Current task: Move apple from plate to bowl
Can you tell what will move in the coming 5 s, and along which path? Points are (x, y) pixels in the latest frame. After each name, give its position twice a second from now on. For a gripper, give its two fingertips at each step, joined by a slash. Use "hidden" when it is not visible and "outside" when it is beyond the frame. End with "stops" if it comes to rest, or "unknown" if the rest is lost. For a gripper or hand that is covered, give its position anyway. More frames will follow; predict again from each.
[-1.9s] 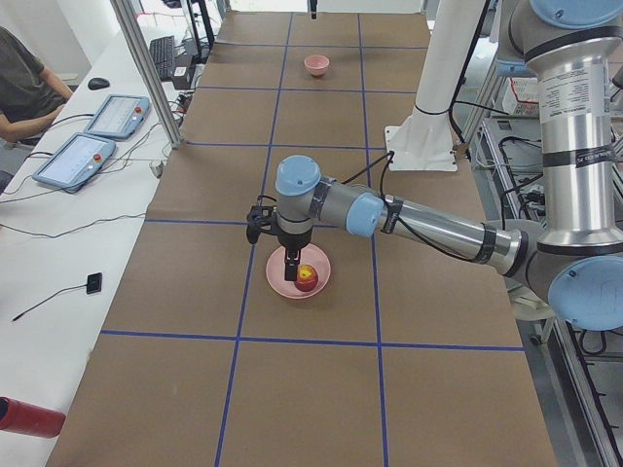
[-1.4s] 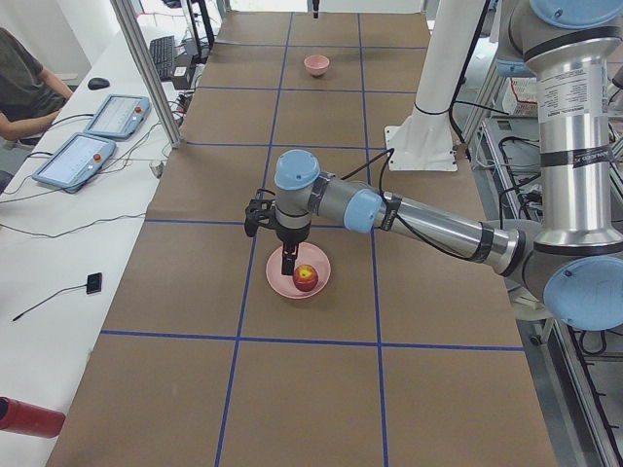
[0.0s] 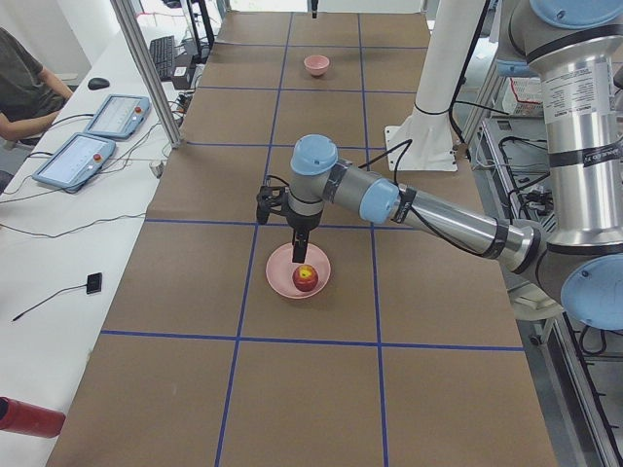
robot's right gripper: (314, 19)/(314, 12) (311, 21)/(312, 14) (305, 24)/(307, 18) (308, 39)/(310, 32) (314, 53)/(314, 45) (317, 57)/(318, 49) (318, 60)/(318, 52) (317, 63)/(317, 55) (316, 64)/(316, 56) (316, 63)/(316, 62) (313, 55)/(313, 54)

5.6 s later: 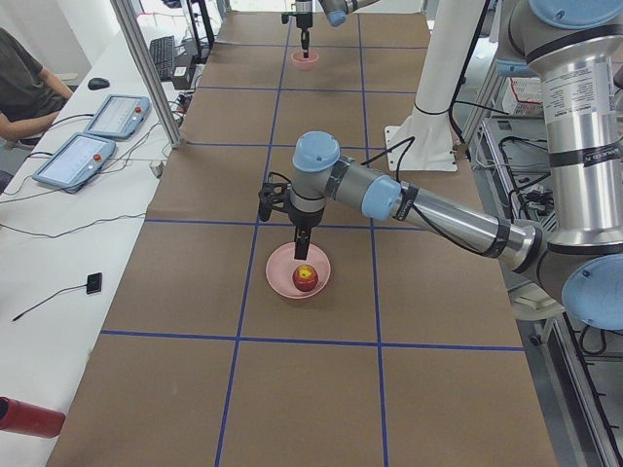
small pink bowl: (305, 60) (298, 87) (293, 109) (289, 122) (278, 135) stops
robot's left gripper: (298, 258)/(301, 228) (298, 259)/(301, 229) (300, 262)/(302, 233) (301, 263)/(303, 233) (303, 264)/(305, 234) (304, 265)/(306, 235) (300, 275)/(302, 245) (292, 275)/(295, 248) (295, 279)/(298, 253) stops
robot's right gripper: (307, 60)/(307, 59) (303, 87)/(303, 86) (297, 107)/(297, 107) (295, 119)/(295, 119) (284, 133)/(285, 132) (282, 131)/(284, 129) (277, 98)/(287, 91) (294, 53)/(302, 45) (310, 37)/(314, 29) stops

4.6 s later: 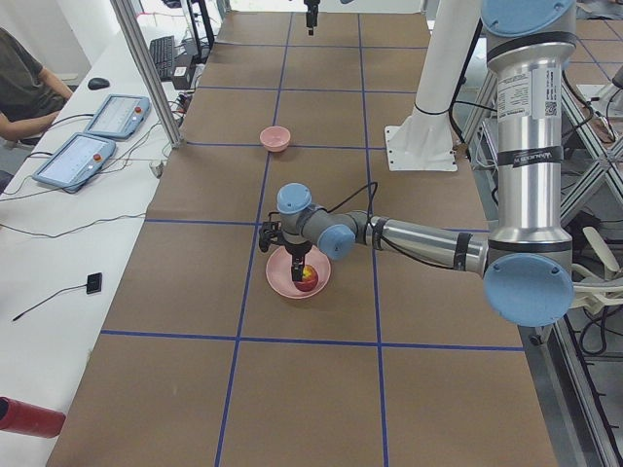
red and yellow apple: (306, 278) (306, 278) (306, 278) (306, 278) (306, 278) (306, 274) (307, 263) (309, 252) (302, 167) (293, 137) (284, 116)
robot's left gripper: (299, 280)/(302, 255) (295, 284)/(299, 259) (295, 288)/(299, 263) (295, 288)/(299, 263) (298, 290)/(302, 265) (301, 290)/(304, 265) (305, 289)/(307, 268) (307, 261)/(309, 241) (301, 175)/(301, 159) (292, 125)/(292, 112) (284, 122)/(284, 109)

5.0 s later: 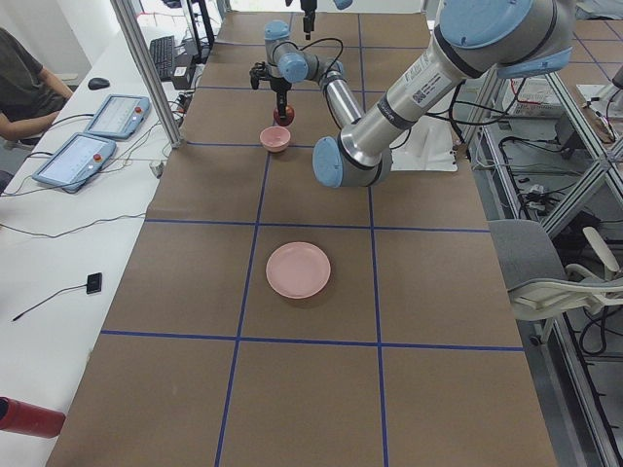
red and yellow apple: (283, 116) (276, 120) (275, 125) (275, 129) (275, 133) (274, 135) (274, 137) hidden hidden (274, 137) (274, 137)
robot's left gripper: (284, 122)/(284, 109) (276, 126)/(276, 114) (274, 134)/(274, 123) (273, 136)/(273, 125) (273, 139)/(273, 127) (273, 137)/(273, 123) (275, 141)/(277, 124) (265, 184)/(274, 165) (270, 259)/(283, 235) (281, 286)/(289, 259) (283, 282)/(290, 254)
robot's right gripper: (309, 41)/(312, 33) (309, 41)/(312, 33) (309, 41)/(312, 33) (309, 41)/(312, 33) (309, 41)/(312, 33) (309, 41)/(312, 33) (308, 40)/(311, 32) (305, 31)/(308, 23) (308, 21)/(310, 14) (312, 21)/(314, 13) (314, 21)/(316, 13)

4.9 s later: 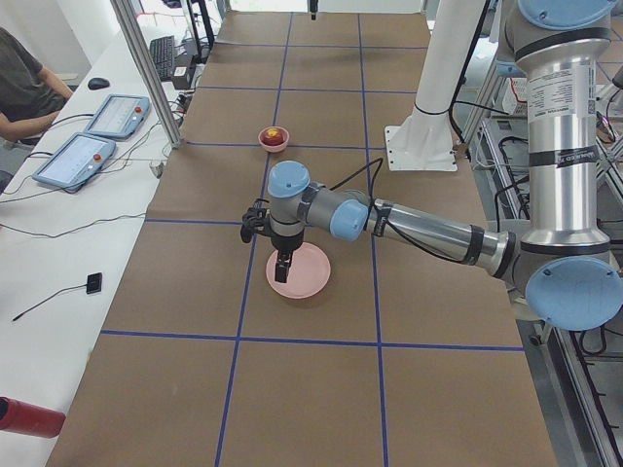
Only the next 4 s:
robot's left gripper: (282, 281)/(289, 254) (283, 281)/(290, 253) (285, 283)/(293, 255) (294, 287)/(302, 258) (297, 280)/(305, 251) (295, 280)/(303, 251) (295, 279)/(303, 250) (297, 279)/(300, 250) (299, 283)/(300, 253)

